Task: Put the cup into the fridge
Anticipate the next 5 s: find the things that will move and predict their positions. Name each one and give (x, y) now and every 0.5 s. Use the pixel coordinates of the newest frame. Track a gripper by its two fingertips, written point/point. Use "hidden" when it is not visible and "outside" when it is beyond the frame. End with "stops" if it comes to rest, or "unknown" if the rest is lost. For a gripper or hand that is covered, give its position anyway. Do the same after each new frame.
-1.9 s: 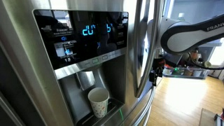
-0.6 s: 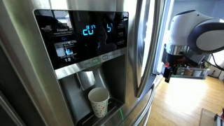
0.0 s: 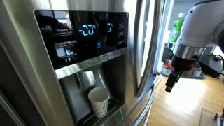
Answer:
patterned paper cup: (99, 102) (99, 102) (99, 102) (99, 102) (99, 102) (99, 102) (99, 102) (99, 102) (100, 102) (109, 107) (123, 116)
gripper: (174, 82)/(168, 91) (165, 94)/(158, 107) (159, 96)/(153, 110) (141, 102)/(132, 116) (130, 101)/(118, 110) (127, 98)/(113, 103) (124, 96)/(109, 98) (120, 93)/(105, 95) (113, 99)/(102, 100) (110, 106)/(108, 107) (124, 115)/(124, 115)

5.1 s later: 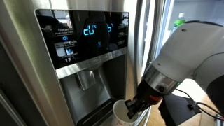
patterned paper cup: (125, 117) (155, 108) (159, 97) (163, 87) (166, 77) (165, 68) (164, 68) (160, 64) hidden hidden hidden
gripper: (129, 116)/(129, 116) (160, 104)/(160, 104) (163, 95)/(163, 95) (164, 92)/(164, 92) (170, 73)/(170, 73) (168, 67)/(168, 67) (168, 66)/(168, 66) (164, 62)/(164, 62) (151, 57)/(151, 57) (142, 56)/(142, 56) (136, 52)/(136, 52)

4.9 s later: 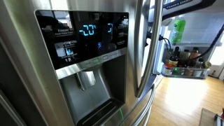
gripper: (136, 53)/(136, 53) (130, 48)/(130, 48) (128, 47)/(128, 47) (124, 45)/(124, 45) (120, 47)/(120, 47) (120, 48)/(116, 47) (121, 48)/(113, 44) (120, 48)/(112, 43) (118, 47)/(111, 43) (114, 45)/(112, 43) (114, 45)/(111, 42)

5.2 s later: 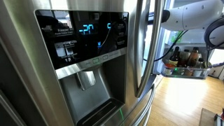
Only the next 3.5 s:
gripper: (115, 45)/(110, 41) (117, 43)/(110, 38) (120, 43)/(112, 38) (125, 44)/(117, 39) (132, 43)/(123, 39) (142, 41)/(133, 36) (151, 40)/(141, 37) (161, 38)/(151, 36)

